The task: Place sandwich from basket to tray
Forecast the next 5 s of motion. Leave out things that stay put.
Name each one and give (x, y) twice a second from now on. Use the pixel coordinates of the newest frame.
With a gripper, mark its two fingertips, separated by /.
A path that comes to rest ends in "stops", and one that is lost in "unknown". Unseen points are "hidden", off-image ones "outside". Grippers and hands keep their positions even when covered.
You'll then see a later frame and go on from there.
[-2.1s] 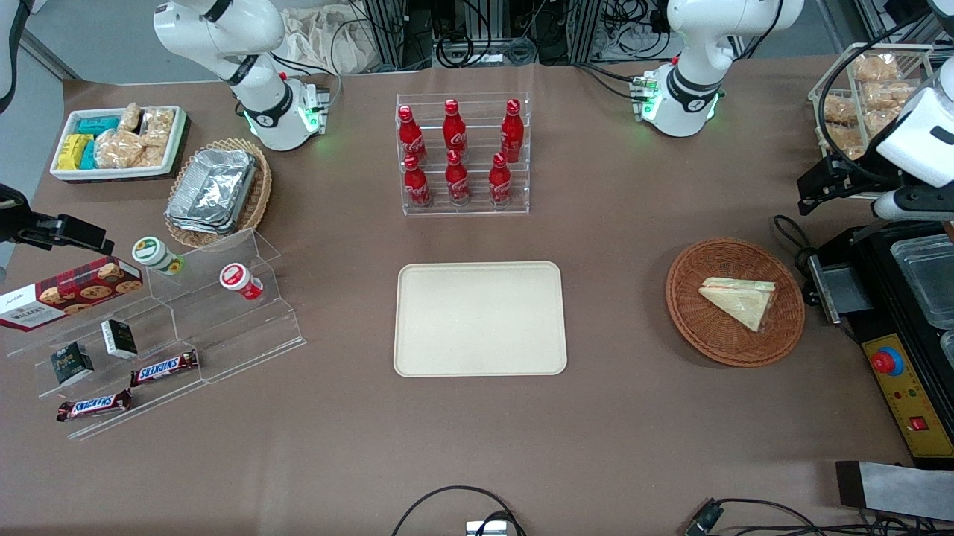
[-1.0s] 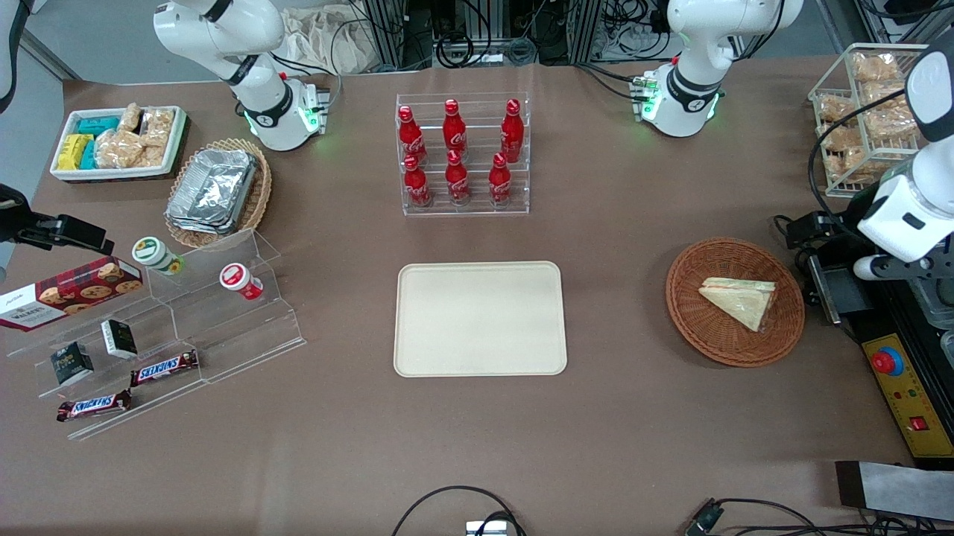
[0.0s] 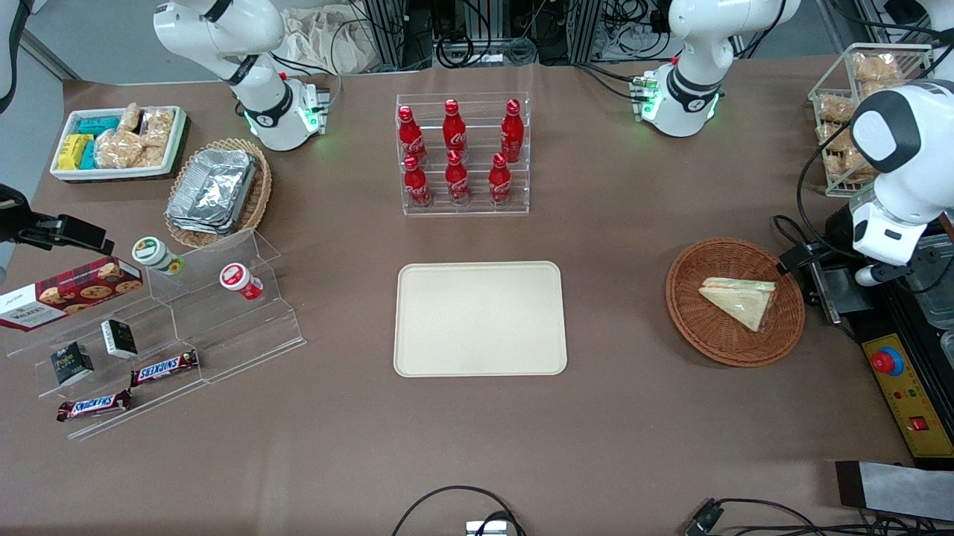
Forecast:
wrapped triangular sandwich: (741, 301) (741, 301) (741, 301) (741, 301) (741, 301) (741, 301) (741, 301) (740, 301) (737, 303) (737, 299) (728, 284)
gripper: (781, 271)/(818, 257) (765, 277)/(793, 259) (766, 290)/(786, 268) (762, 293)/(781, 270) (759, 295)/(778, 272) (757, 298)/(775, 274) (748, 305)/(767, 281) (749, 306)/(764, 287) (752, 303)/(757, 297) (752, 301)/(759, 295) (747, 280)/(757, 277)

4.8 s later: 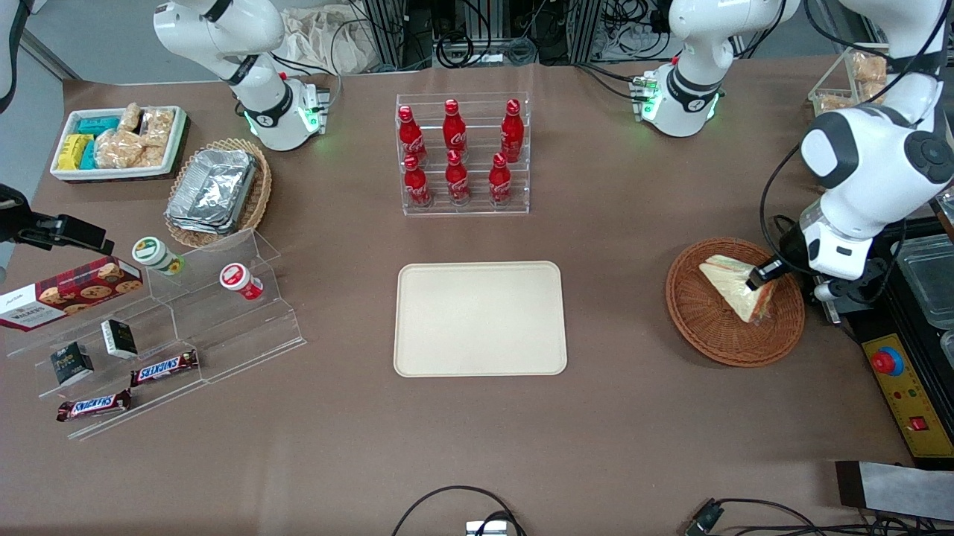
wrapped triangular sandwich: (738, 287) (710, 278) (654, 266) (614, 261) (584, 267) (561, 281) (543, 291) (531, 297) stops
gripper: (751, 287)/(759, 282) (717, 277)/(729, 274) (654, 259)/(667, 259) (611, 242)/(624, 244) (582, 253)/(595, 255) (554, 267)/(568, 268) (537, 281)/(550, 282) (524, 288)/(536, 290) (522, 297)/(535, 298) (520, 298)/(535, 299) (515, 300)/(543, 301)

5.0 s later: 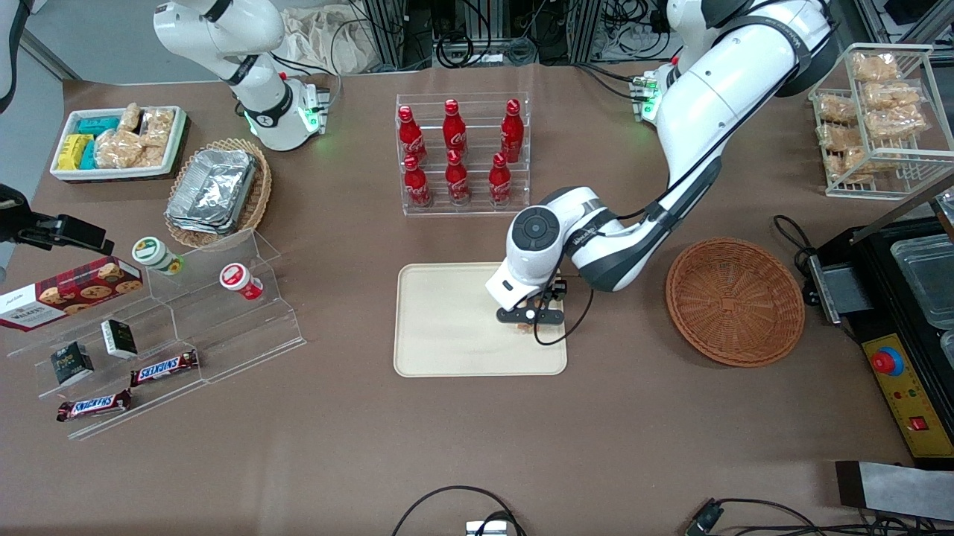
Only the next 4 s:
gripper: (514, 300)/(544, 301) (517, 305)/(551, 305) (534, 320)/(575, 315) (563, 337)/(611, 324) (596, 343)/(646, 329) (660, 327)/(714, 317) (708, 297)/(765, 291) (778, 254)/(841, 253) (806, 231)/(872, 230)

